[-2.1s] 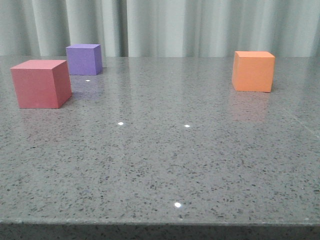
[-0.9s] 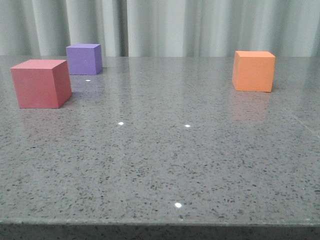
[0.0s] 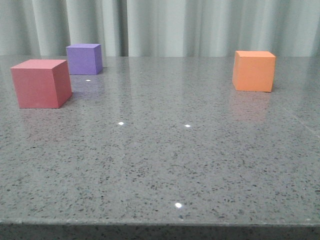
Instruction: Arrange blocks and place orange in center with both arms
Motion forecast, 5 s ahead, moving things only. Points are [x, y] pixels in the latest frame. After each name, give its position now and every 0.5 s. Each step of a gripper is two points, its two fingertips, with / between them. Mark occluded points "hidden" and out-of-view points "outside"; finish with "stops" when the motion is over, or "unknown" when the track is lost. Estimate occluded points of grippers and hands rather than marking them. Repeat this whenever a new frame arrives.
orange block: [254, 71] [254, 71] [254, 71] [254, 71] [252, 68] [234, 56] [170, 48] [147, 58] [147, 63] [147, 68] [147, 71]
robot's right gripper: outside outside [253, 15]/[290, 24] [249, 38]/[285, 42] [241, 63]/[274, 67] [224, 49]/[249, 53] [144, 35]/[169, 40] [135, 58]/[162, 62] [138, 37]/[169, 41] outside outside

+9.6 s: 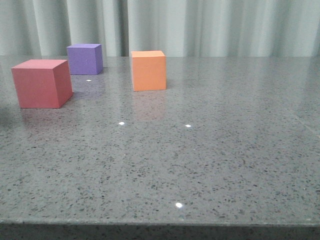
orange block: [147, 71] [147, 71] [147, 71] [147, 71] [133, 39] [119, 7] [80, 22] [67, 49] [71, 67] stops
robot's left gripper: outside outside [145, 7]/[183, 1] [143, 37]/[179, 33] [147, 50]/[172, 49] outside outside [67, 29]/[90, 29] [71, 49]/[94, 49] [66, 50]/[99, 51] outside

